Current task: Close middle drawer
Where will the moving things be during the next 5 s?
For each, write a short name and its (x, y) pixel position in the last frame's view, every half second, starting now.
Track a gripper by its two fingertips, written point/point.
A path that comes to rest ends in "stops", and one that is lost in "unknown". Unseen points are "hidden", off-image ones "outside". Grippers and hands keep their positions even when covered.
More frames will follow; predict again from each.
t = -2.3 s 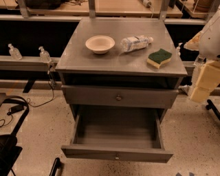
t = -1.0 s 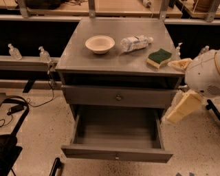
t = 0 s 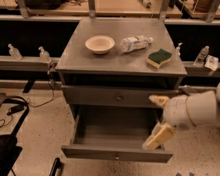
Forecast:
robot gripper: (150, 98)/(144, 147) (143, 112)/(137, 159) (144, 114)/(136, 159) (142, 124)/(137, 167) (138, 132)/(136, 173) (136, 134)/(134, 172) (132, 146)/(130, 170) (128, 159)/(127, 167) (127, 163)/(127, 165) (128, 164)/(128, 166) (130, 163)/(130, 165)

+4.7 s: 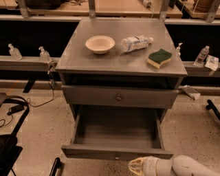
grey wooden drawer with knob: (117, 135) (117, 135) (117, 135) (117, 133) (117, 130) (118, 126) (118, 124) (118, 124) (118, 123) (118, 121) (118, 120)
robot gripper: (129, 164)/(129, 166) (131, 163)/(131, 165) (131, 160)/(131, 162) (130, 157)/(130, 159) (128, 153)/(128, 155) (127, 149)/(127, 151) (127, 148)/(126, 150) (128, 146)/(127, 148) (130, 141)/(130, 143) (130, 139)/(130, 141) (130, 137)/(130, 139)

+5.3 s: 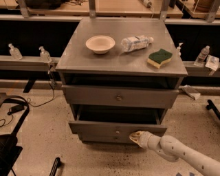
grey wooden drawer with knob: (118, 119) (118, 118) (118, 117) (118, 116) stops
robot gripper: (130, 135)/(130, 137) (130, 133)/(129, 135) (129, 131)/(129, 132) (129, 128)/(129, 130) (129, 127)/(129, 129) (129, 127)/(128, 129) (129, 129)/(128, 130) (128, 130)/(128, 131) (128, 128)/(127, 130) stops

